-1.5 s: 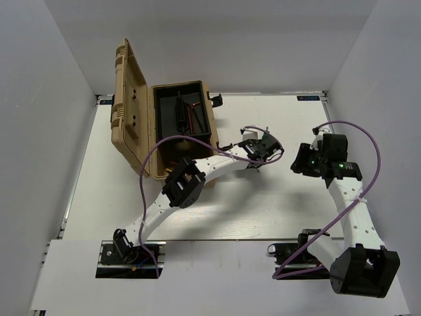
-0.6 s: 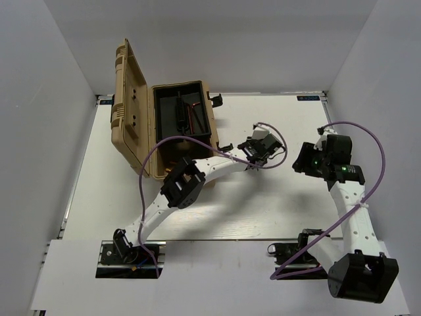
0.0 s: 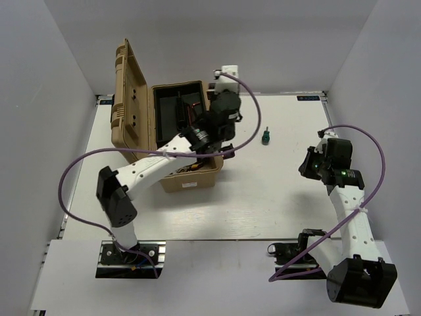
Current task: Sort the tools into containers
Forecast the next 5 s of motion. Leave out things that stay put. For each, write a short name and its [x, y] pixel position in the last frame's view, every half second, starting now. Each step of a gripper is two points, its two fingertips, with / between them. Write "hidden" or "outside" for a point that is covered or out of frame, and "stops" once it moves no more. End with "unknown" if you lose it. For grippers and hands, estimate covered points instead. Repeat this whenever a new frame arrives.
stubby green screwdriver: [266, 137] [266, 137] [266, 137] [266, 137] [256, 123] [246, 108] [235, 91] [193, 101] [163, 114] [164, 115] [164, 119]
robot's left gripper: [218, 92]/[229, 92] [168, 102]/[177, 101] [157, 117]/[169, 116] [158, 113]/[178, 113] [173, 102]/[197, 110] [174, 107]/[197, 117] [179, 107]/[198, 125] [173, 107]/[192, 128] [166, 113]/[184, 136] [162, 120]/[180, 142] [153, 114]/[157, 117]
robot's right gripper: [300, 168]/[302, 169] [294, 171]/[299, 171] [278, 148]/[288, 149] [265, 138]/[276, 138] [260, 136]/[271, 136] [263, 142]/[270, 141] [231, 102]/[236, 99] [181, 114]/[183, 112] [160, 126]/[163, 122] [165, 127]/[171, 119] [171, 118]/[171, 118]

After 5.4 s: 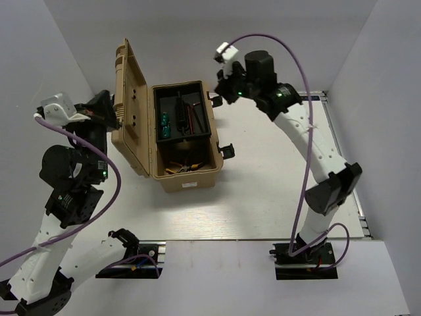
tan toolbox with hinged lid: [169, 125] [169, 125] [170, 124] [177, 128] [185, 133] [185, 133] [185, 133] [185, 133] [184, 132] [180, 133] [175, 134]
robot's left gripper: [106, 89]/[106, 89] [81, 104]/[81, 104] [100, 129]/[103, 128] [159, 128]/[169, 129] [155, 129]/[177, 132] [140, 147]/[164, 150] [139, 161]/[161, 162] [131, 166]/[153, 166] [130, 170]/[152, 170] stops
robot's right gripper: [216, 90]/[216, 90] [262, 131]/[262, 131] [270, 137]/[270, 137] [271, 141]/[271, 141] [265, 147]/[267, 146] [245, 154]/[245, 154] [236, 160]/[236, 160] [229, 180]/[229, 180] [218, 170]/[218, 170] [210, 166]/[210, 166] [210, 167]/[210, 167]

